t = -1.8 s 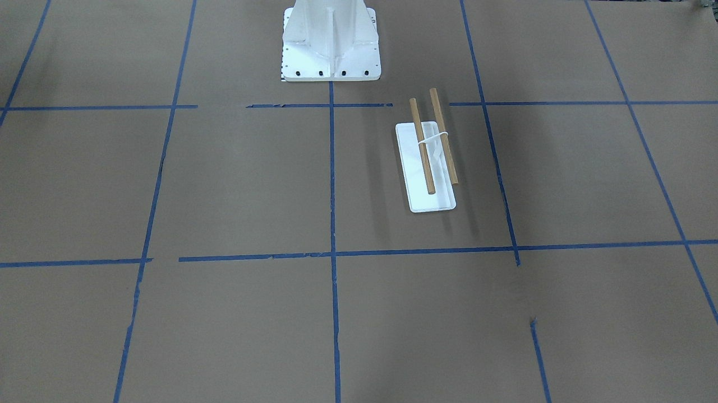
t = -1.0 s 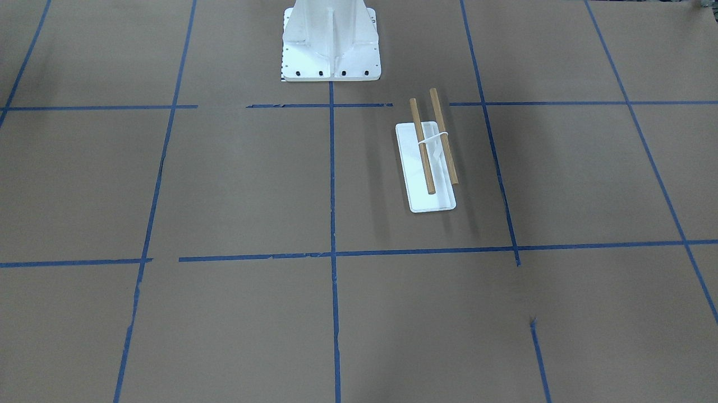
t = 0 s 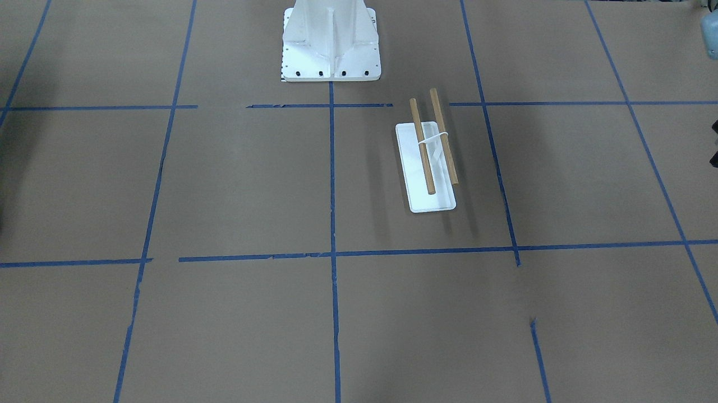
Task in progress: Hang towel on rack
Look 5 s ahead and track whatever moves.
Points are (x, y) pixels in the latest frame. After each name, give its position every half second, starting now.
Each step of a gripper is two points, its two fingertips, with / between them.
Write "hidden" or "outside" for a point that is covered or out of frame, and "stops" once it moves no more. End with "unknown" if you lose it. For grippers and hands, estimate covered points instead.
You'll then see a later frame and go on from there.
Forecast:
purple towel: hidden hidden (138, 204) (243, 178) (290, 164) (303, 159) (315, 158) (327, 163) (341, 168) (376, 167) (410, 166)
left gripper: outside outside (103, 167)/(97, 173) (218, 137)/(214, 141) (272, 121)/(267, 125) (288, 113)/(284, 118) (300, 105)/(291, 113) (303, 96)/(284, 113) (296, 90)/(268, 115) (217, 108)/(197, 132) (138, 126)/(125, 148)
right gripper: outside outside (455, 170)/(500, 177) (376, 175)/(408, 172) (338, 171)/(363, 165) (325, 161)/(347, 156) (320, 154)/(338, 150) (329, 150)/(341, 148) (344, 147)/(350, 148) (393, 154)/(398, 154) (441, 160)/(446, 161)

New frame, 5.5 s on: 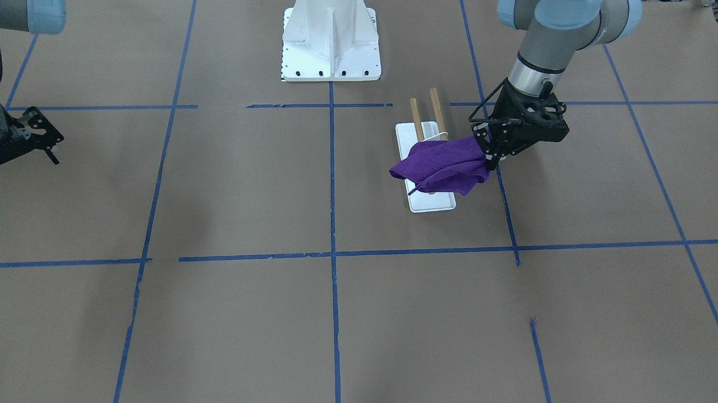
left gripper: (62, 143)/(57, 163) (40, 144)/(35, 164) (25, 144)/(20, 165) outside outside outside outside outside outside outside outside
right gripper: (488, 166)/(492, 167) (485, 168)/(504, 170) (507, 169)/(535, 172) (587, 170)/(604, 170) (667, 170)/(674, 168) outside outside outside outside outside outside

